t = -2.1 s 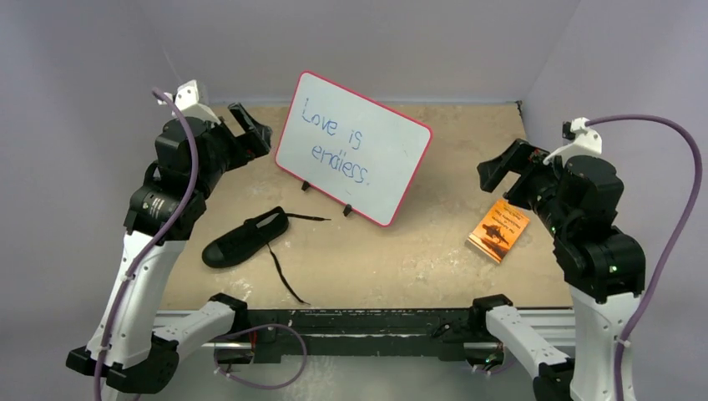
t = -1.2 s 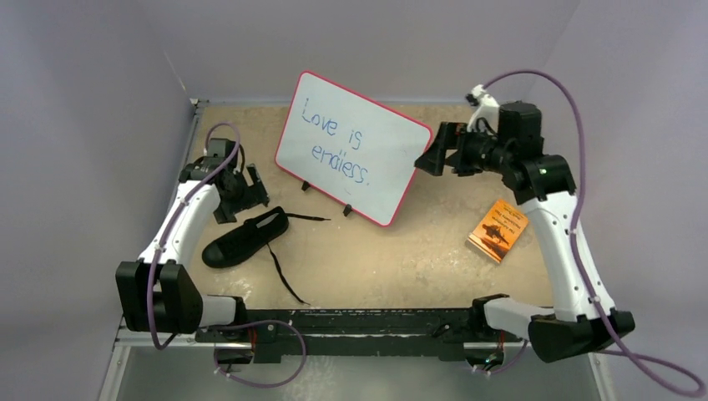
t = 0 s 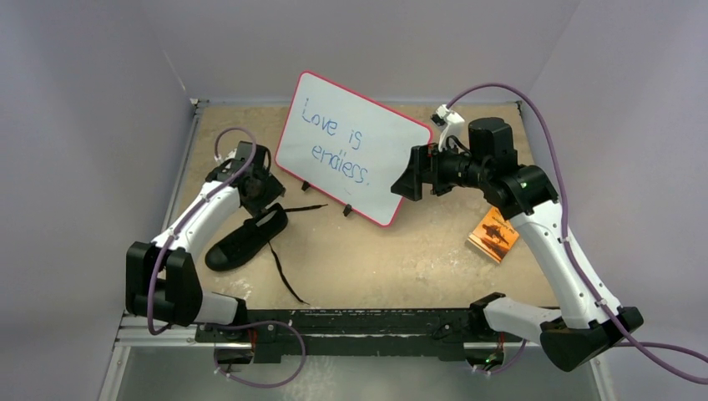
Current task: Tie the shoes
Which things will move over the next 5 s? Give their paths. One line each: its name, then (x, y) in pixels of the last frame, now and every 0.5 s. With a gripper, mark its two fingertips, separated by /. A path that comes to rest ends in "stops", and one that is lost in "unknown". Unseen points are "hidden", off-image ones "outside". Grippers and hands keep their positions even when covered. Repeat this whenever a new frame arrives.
black shoe with laces: (247, 239) (247, 240) (258, 234) (281, 229) (303, 244) stops
robot's left gripper: (267, 209)/(281, 195) (270, 208)/(281, 195) (284, 222)/(289, 218) (317, 253)/(321, 252) (314, 254)/(341, 252) (315, 205)/(338, 205) (325, 198)/(345, 202) (328, 204)/(338, 207) (334, 228)/(335, 228) (336, 223)/(337, 223) (335, 220)/(336, 220)
robot's right gripper: (393, 186)/(418, 177) (393, 186)/(418, 177) (393, 205)/(416, 200) (388, 208)/(411, 206) (377, 202)/(402, 201) (386, 184)/(414, 181) (391, 184)/(418, 179) (389, 186)/(415, 180) (381, 184)/(406, 182) (366, 186)/(386, 197) (342, 203)/(360, 217)

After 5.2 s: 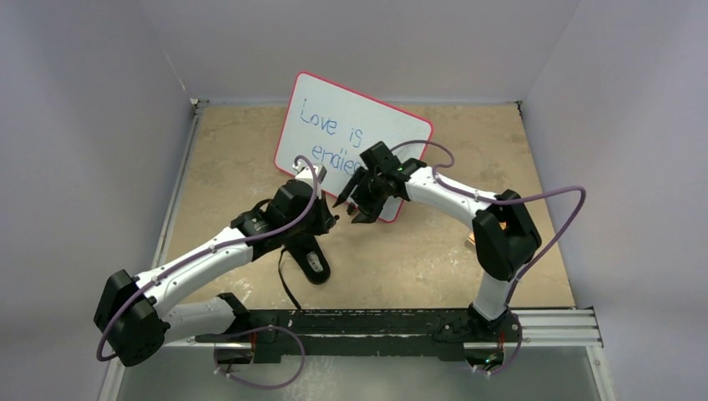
black shoe with laces: (303, 245) (303, 245) (303, 245) (307, 248) (326, 257) (342, 264) (342, 264) (342, 264) (350, 264) (361, 261) (364, 259)
robot's left gripper: (334, 220)/(335, 220) (332, 221)/(335, 221) (271, 209)/(295, 196) (278, 226)/(300, 212) (315, 239)/(335, 227) (311, 229)/(336, 217) (290, 258)/(312, 257) (303, 264)/(322, 264) (319, 277)/(323, 276) (345, 272)/(354, 270) (328, 273)/(347, 277)
robot's right gripper: (335, 207)/(352, 220) (333, 220)/(333, 220) (336, 203)/(336, 203) (339, 206)/(339, 206) (359, 201)/(359, 201) (385, 204)/(385, 204) (385, 204)/(385, 204) (386, 203)/(386, 203) (386, 203)/(386, 203) (394, 195)/(394, 195) (406, 191)/(406, 191)

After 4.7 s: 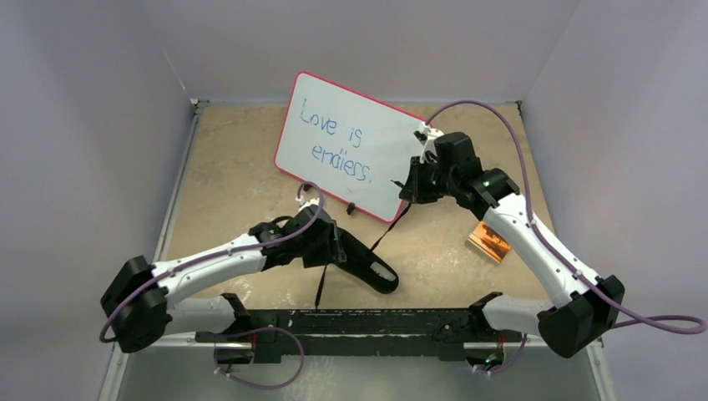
robot's left gripper: (329, 262)/(345, 259) (327, 267)/(345, 275) (326, 258)/(338, 265) (338, 263)/(338, 264) (339, 252)/(340, 252) (337, 247)/(338, 247) (332, 236)/(332, 236) (352, 237)/(353, 237) (366, 237)/(367, 238) stops
robot's right gripper: (401, 194)/(402, 194) (405, 191)/(406, 191) (405, 191)/(405, 191) (405, 193)/(405, 193) (403, 220)/(403, 220) (395, 259)/(395, 259) (371, 258)/(371, 258) (377, 205)/(377, 205) (373, 204)/(373, 204) stops

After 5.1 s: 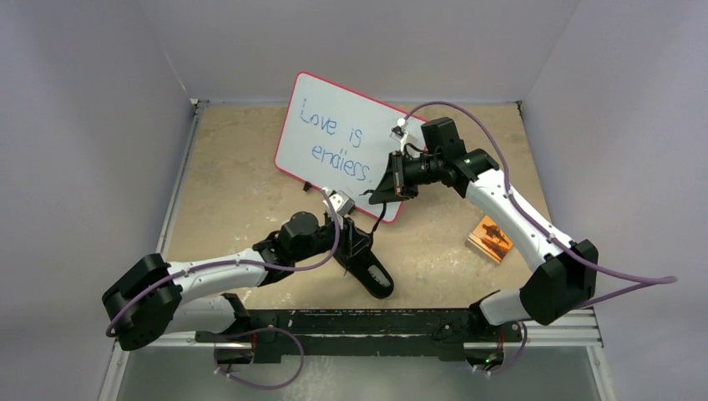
robot's left gripper: (367, 234)/(372, 238) (373, 231)/(378, 237) (375, 233)/(380, 239) (376, 236)/(379, 239) (380, 233)/(382, 235) (375, 235)/(375, 235) (366, 241)/(366, 241) (358, 248)/(358, 249) (352, 247)/(352, 248) (348, 242)/(349, 242) (346, 234)/(346, 234)
robot's right gripper: (370, 200)/(370, 200) (370, 201)/(370, 201) (368, 200)/(368, 200) (367, 201)/(367, 201) (366, 201)/(366, 201) (365, 199)/(365, 199) (328, 209)/(328, 209) (317, 235)/(333, 233) (371, 240)/(393, 235) (373, 264)/(382, 263) (362, 258)/(369, 258)

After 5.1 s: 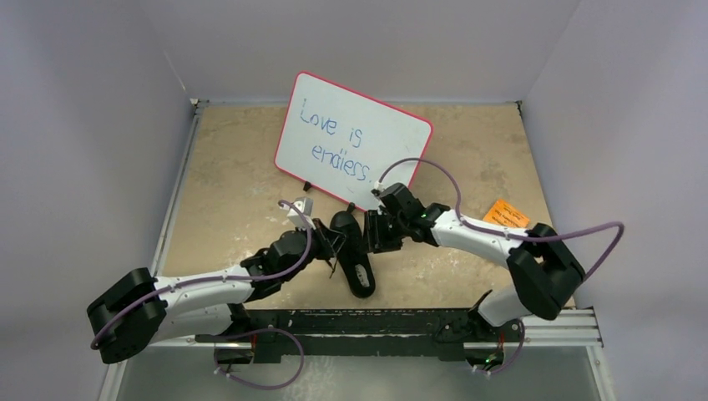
robot's right gripper: (360, 251)/(372, 250) (349, 257)/(357, 254) (337, 263)/(343, 260) (335, 261)/(343, 259) (340, 255)/(340, 255) (339, 260)/(348, 256) (338, 264)/(348, 259) (338, 260)/(347, 256) (335, 256)/(340, 254) (361, 260)/(361, 260) (373, 260)/(373, 260)

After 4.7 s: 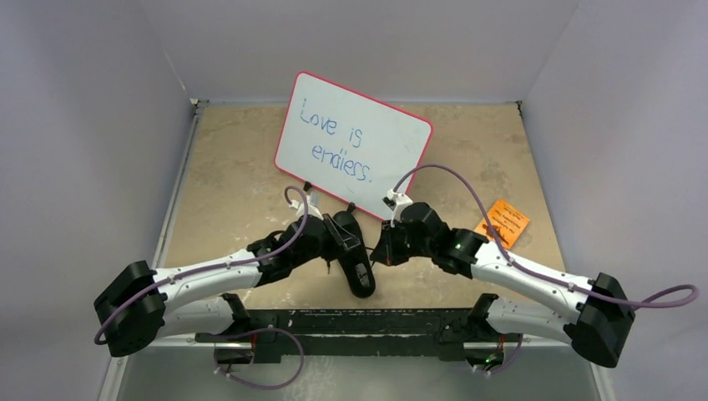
robot's left gripper: (358, 241)/(359, 239) (329, 241)/(346, 237) (339, 221)/(355, 225) (346, 228)/(360, 232) (342, 237)/(352, 240) (339, 241)/(343, 241) (346, 234)/(349, 234) (356, 234)/(357, 235) (352, 243)/(353, 243) (361, 245)/(362, 245) (362, 241)/(367, 242)
robot's right gripper: (371, 257)/(371, 257) (376, 261)/(376, 261) (375, 243)/(375, 243) (373, 215)/(373, 215) (363, 219)/(363, 219) (359, 228)/(359, 228) (357, 233)/(357, 233) stops

